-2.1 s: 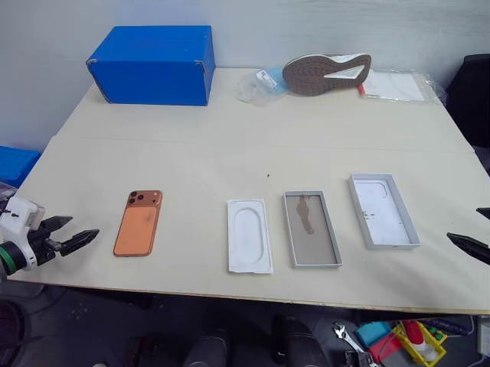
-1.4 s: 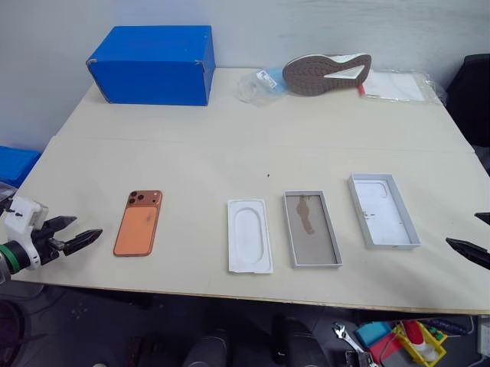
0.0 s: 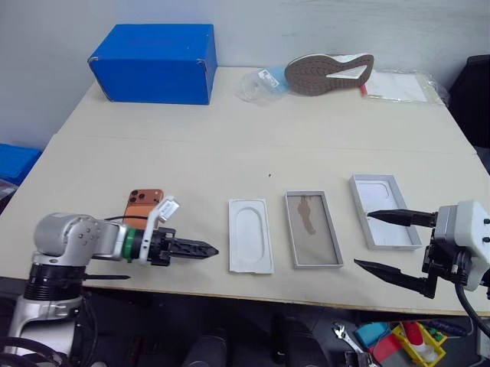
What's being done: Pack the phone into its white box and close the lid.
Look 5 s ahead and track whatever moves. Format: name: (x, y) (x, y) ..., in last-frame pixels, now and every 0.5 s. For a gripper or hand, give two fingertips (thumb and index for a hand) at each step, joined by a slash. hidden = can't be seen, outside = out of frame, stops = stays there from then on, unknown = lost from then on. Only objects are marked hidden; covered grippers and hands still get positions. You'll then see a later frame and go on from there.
white moulded insert tray: (250, 236) (252, 236) (260, 234) (262, 232) (261, 233) (269, 228) (275, 216) (269, 204) (237, 198) (238, 200) (247, 204)
white box base with grey-brown interior: (313, 229) (315, 229) (315, 229) (315, 229) (315, 229) (317, 230) (319, 230) (318, 229) (313, 229) (291, 224) (283, 223)
left gripper: (217, 252)/(219, 252) (242, 256)/(246, 255) (247, 255)/(250, 254) (245, 249)/(248, 247) (249, 252)/(253, 251) (260, 257)/(263, 256) (262, 248)/(264, 247) (255, 238)/(257, 237) (222, 234)/(224, 232) (222, 237)/(225, 236) (229, 239)/(232, 239)
right gripper: (367, 214)/(354, 261) (346, 229)/(337, 279) (345, 227)/(335, 275) (345, 229)/(335, 277) (347, 225)/(335, 273) (347, 224)/(335, 272) (346, 229)/(335, 276) (338, 240)/(331, 280) (311, 257)/(311, 268) (280, 257)/(280, 261) (272, 255)/(272, 265)

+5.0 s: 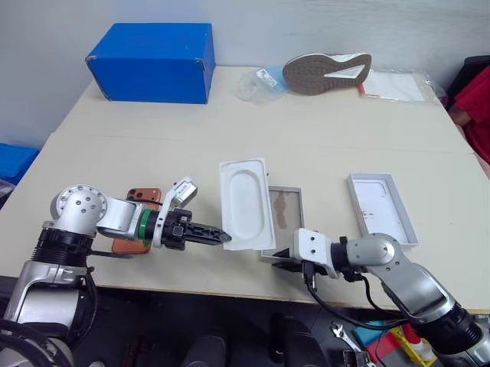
white moulded insert tray: (247, 204) (271, 213) (286, 219) (289, 221) (288, 220) (288, 223) (287, 222) (288, 224) (281, 223) stops
left gripper: (229, 239)/(232, 239) (253, 245)/(256, 244) (269, 248)/(271, 247) (272, 248)/(275, 247) (270, 245)/(275, 242) (262, 240)/(271, 235) (253, 232)/(256, 231) (226, 232)/(226, 234) (225, 224)/(226, 226) (234, 223)/(234, 225) (238, 223)/(238, 226)
right gripper: (272, 255)/(272, 265) (303, 241)/(297, 267) (339, 236)/(330, 261) (346, 233)/(337, 258) (344, 231)/(335, 256) (338, 232)/(329, 256) (322, 233)/(317, 253) (290, 234)/(290, 237) (271, 238)/(271, 240) (268, 230)/(268, 233) (278, 216)/(278, 219)

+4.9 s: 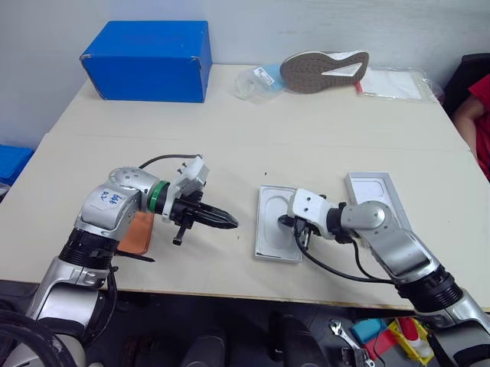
orange smartphone: (134, 221) (136, 220) (134, 221) (133, 223) (142, 224) (150, 224) (169, 231) (174, 240) (165, 246) (173, 243) (176, 237)
white moulded insert tray: (279, 222) (280, 222) (277, 222) (277, 222) (279, 222) (282, 222) (283, 223) (275, 223) (265, 224) (269, 225) (274, 225)
white box base with grey-brown interior: (279, 223) (280, 223) (277, 224) (277, 224) (279, 224) (282, 224) (283, 224) (275, 225) (265, 226) (269, 226) (274, 227)
white box lid with phone picture: (379, 209) (381, 210) (379, 209) (377, 209) (381, 209) (384, 210) (385, 210) (374, 207) (360, 203) (366, 207) (371, 210)
left gripper: (238, 223)/(237, 226) (238, 221)/(238, 224) (217, 214)/(217, 220) (141, 215)/(146, 225) (143, 219)/(148, 224) (145, 223)/(149, 224) (160, 229)/(163, 228) (162, 243)/(166, 242) (152, 257)/(155, 255) (163, 251)/(171, 249) (177, 245)/(185, 241)
right gripper: (278, 219)/(278, 221) (285, 209)/(284, 214) (298, 205)/(293, 225) (267, 198)/(262, 237) (246, 208)/(243, 233) (226, 219)/(225, 228) (209, 229)/(209, 232) (200, 245)/(200, 248) (192, 254)/(192, 257) (192, 249)/(192, 252) (195, 244)/(195, 247)
bystander's hand: outside outside outside outside outside outside outside outside (468, 174)/(471, 178) (478, 181)/(482, 185) outside

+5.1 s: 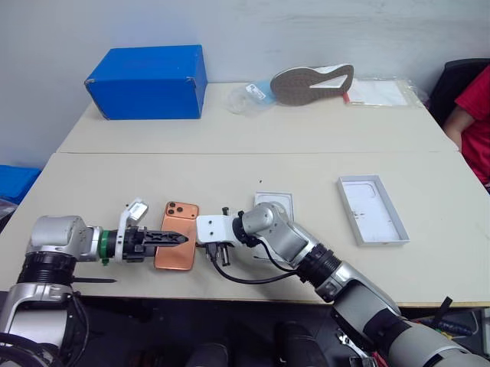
orange smartphone: (177, 236) (171, 238) (168, 230) (185, 219) (235, 211) (274, 218) (280, 216) (283, 222) (276, 222) stops
white box lid with phone picture: (372, 210) (367, 209) (367, 206) (371, 206) (375, 208) (380, 211) stops
left gripper: (180, 244)/(188, 239) (185, 246)/(191, 243) (180, 245)/(185, 243) (195, 239)/(200, 236) (244, 232)/(249, 230) (283, 237)/(289, 235) (289, 234)/(296, 232) (291, 238)/(300, 236) (290, 235)/(304, 232) (290, 241)/(302, 239) (290, 246)/(300, 245)
right gripper: (196, 243)/(196, 246) (192, 244)/(192, 247) (201, 229)/(201, 233) (242, 211)/(238, 227) (326, 198)/(314, 242) (345, 204)/(328, 246) (346, 207)/(327, 247) (345, 209)/(325, 250) (345, 213)/(324, 253) (341, 214)/(320, 254) (340, 214)/(318, 254)

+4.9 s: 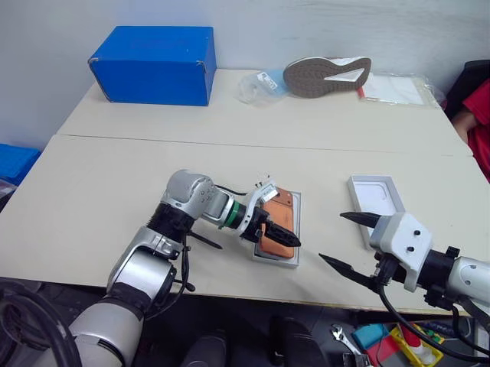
orange smartphone: (277, 222) (279, 222) (276, 223) (273, 225) (276, 225) (275, 225) (276, 225) (276, 225) (273, 224) (272, 224) (264, 223)
white moulded insert tray: (278, 226) (276, 226) (273, 226) (272, 226) (275, 226) (274, 226) (275, 226) (275, 226) (272, 226) (271, 225) (263, 224)
white box base with grey-brown interior: (278, 227) (276, 227) (273, 227) (272, 227) (275, 228) (274, 227) (275, 227) (275, 227) (272, 227) (271, 226) (263, 226)
white box lid with phone picture: (382, 213) (381, 213) (379, 212) (377, 210) (380, 211) (379, 210) (381, 211) (380, 210) (372, 208) (289, 175) (255, 191)
left gripper: (291, 245)/(301, 245) (288, 248)/(294, 247) (255, 243)/(260, 249) (217, 238)/(222, 253) (237, 190)/(230, 220) (250, 177)/(237, 216) (251, 181)/(239, 221) (247, 183)/(237, 222) (243, 186)/(234, 224) (220, 195)/(212, 229) (213, 204)/(206, 238)
right gripper: (340, 214)/(318, 254) (340, 213)/(318, 252) (340, 213)/(319, 252) (340, 213)/(320, 252) (392, 231)/(374, 271) (395, 228)/(381, 257) (346, 214)/(341, 216) (343, 203)/(338, 205) (349, 205)/(347, 207) (279, 167)/(276, 166) (248, 181)/(245, 179)

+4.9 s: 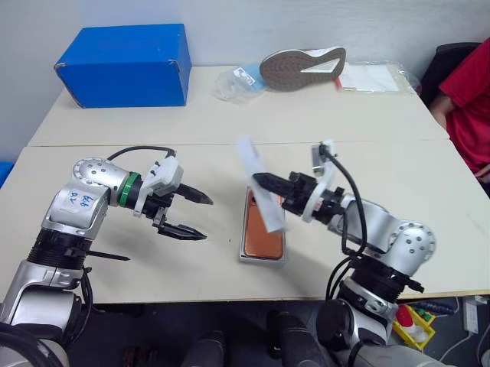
orange smartphone: (264, 223) (263, 223) (263, 223) (264, 223) (264, 223) (266, 224) (267, 224) (270, 224) (277, 225) stops
white moulded insert tray: (263, 224) (263, 224) (262, 224) (263, 224) (263, 224) (265, 224) (266, 225) (269, 225) (276, 226) hidden hidden
white box base with grey-brown interior: (263, 226) (263, 226) (262, 226) (263, 226) (263, 226) (265, 226) (266, 226) (269, 226) (276, 226) stops
white box lid with phone picture: (263, 187) (224, 209) (224, 207) (223, 207) (220, 206) (227, 214) (234, 219) (243, 219) (253, 222) (270, 228) (270, 229)
left gripper: (214, 203)/(207, 237) (211, 206)/(205, 242) (205, 201)/(201, 235) (205, 207)/(203, 223) (205, 212)/(204, 214) (208, 212)/(207, 215) (217, 213)/(216, 216) (232, 209)/(231, 213) (247, 209)/(246, 211) (261, 216)/(260, 218) (228, 201)/(227, 204)
right gripper: (256, 177)/(253, 176) (216, 196)/(213, 193) (221, 187)/(217, 184) (220, 187)/(216, 184) (214, 187)/(211, 185) (223, 197)/(220, 195) (234, 204)/(230, 200) (246, 208)/(240, 203) (268, 214)/(257, 219) (315, 237)/(306, 251) (325, 250)/(322, 255)
bystander's hand: (475, 175)/(479, 180) (472, 174)/(476, 178) (472, 172)/(475, 177) (473, 173)/(477, 178) (474, 174)/(478, 179) (478, 177)/(482, 182) (479, 178)/(483, 183) (483, 180)/(487, 185) outside outside outside

